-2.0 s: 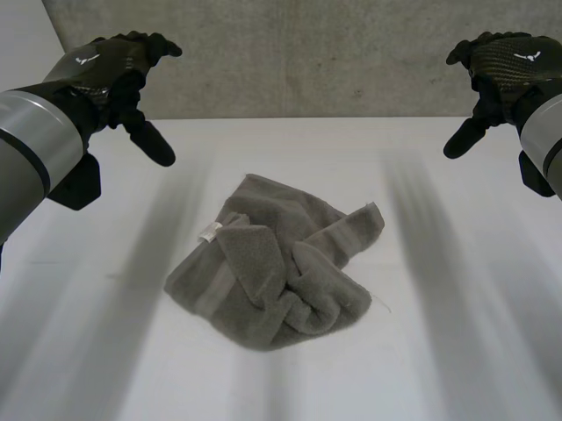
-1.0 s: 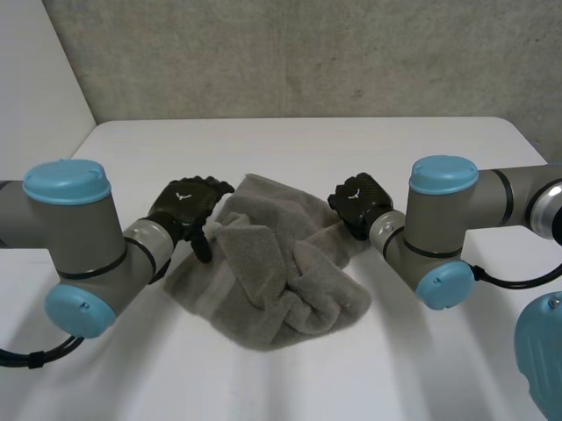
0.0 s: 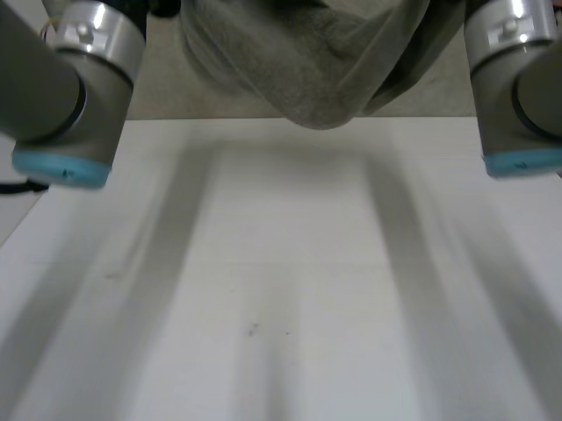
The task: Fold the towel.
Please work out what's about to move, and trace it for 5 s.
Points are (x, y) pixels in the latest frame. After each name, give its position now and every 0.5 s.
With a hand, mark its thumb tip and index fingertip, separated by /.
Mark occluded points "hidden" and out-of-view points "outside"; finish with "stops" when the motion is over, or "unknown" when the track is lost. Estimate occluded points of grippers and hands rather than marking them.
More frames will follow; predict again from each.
gray towel: (314, 48) (312, 142) (310, 236) (316, 255) (331, 254) (317, 208) (294, 150) (329, 228) (325, 246) (326, 231) (317, 147)
left robot hand: (170, 11)/(183, 0) (179, 144)/(198, 105) (187, 277)/(213, 210) (192, 320)/(208, 281) (192, 289)/(206, 268) (187, 223)/(201, 201) (182, 152)/(194, 125) (193, 247)/(209, 220) (195, 276)/(212, 250) (182, 252)/(199, 226) (129, 109)/(145, 77)
right robot hand: (448, 0)/(432, 0) (468, 126)/(444, 98) (489, 251)/(457, 196) (475, 274)/(442, 205) (400, 215)/(360, 151) (388, 168)/(355, 116) (396, 126)/(372, 90) (418, 268)/(391, 235) (435, 273)/(398, 218) (447, 230)/(420, 202) (523, 78)/(504, 52)

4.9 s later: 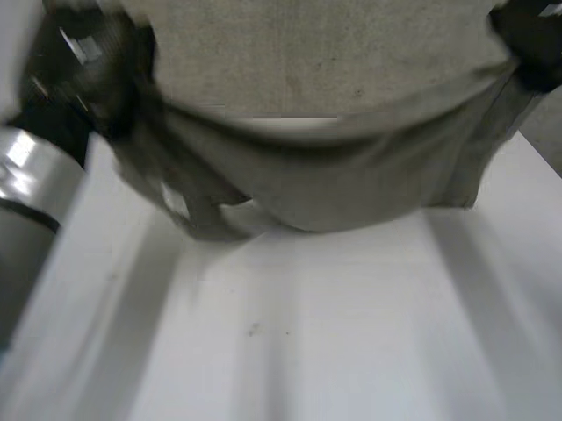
gray towel: (320, 158) (304, 105) (289, 52) (291, 98) (304, 210) (305, 252) (301, 251) (296, 249) stops
left robot hand: (132, 114)/(148, 81) (119, 88)/(134, 64) (106, 63)/(121, 46) (120, 102)/(136, 85) (152, 184)/(169, 160) (173, 217)/(193, 188) (176, 210)/(213, 166) (161, 198)/(210, 149) (158, 209)/(209, 161) (156, 215)/(203, 169) (159, 216)/(198, 164)
right robot hand: (527, 81)/(508, 54) (509, 69)/(492, 43) (490, 57)/(477, 31) (479, 107)/(462, 79) (472, 199)/(447, 167) (449, 224)/(429, 193) (451, 207)/(430, 159) (458, 221)/(430, 161) (457, 242)/(426, 180) (456, 250)/(424, 188) (453, 256)/(421, 195)

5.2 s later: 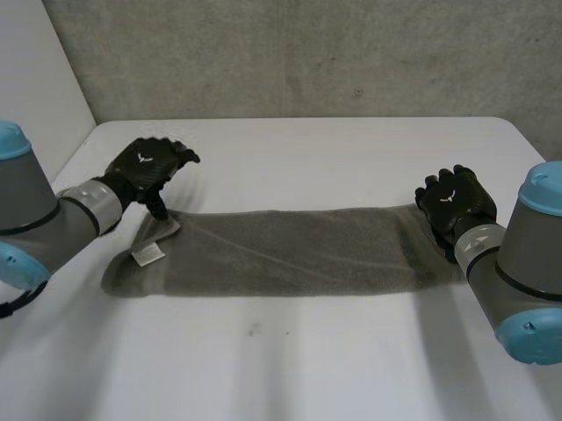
gray towel: (294, 252) (294, 252) (294, 252) (334, 257) (380, 263) (348, 264) (317, 265) (303, 263) (302, 262) (296, 263) (267, 269)
left robot hand: (162, 216)/(198, 160) (140, 216)/(167, 160) (152, 215)/(176, 145) (171, 227)/(193, 144) (185, 242)/(207, 157) (223, 258)/(252, 176) (261, 273)/(296, 196) (254, 274)/(282, 204) (218, 264)/(234, 198) (183, 252)/(201, 173) (170, 248)/(183, 165)
right robot hand: (451, 258)/(420, 198) (453, 268)/(419, 206) (468, 276)/(436, 210) (512, 271)/(495, 211) (549, 262)/(547, 212) (486, 279)/(474, 220) (423, 297)/(401, 228) (397, 303)/(372, 239) (396, 295)/(375, 244) (364, 270)/(342, 231) (231, 303)/(202, 260)

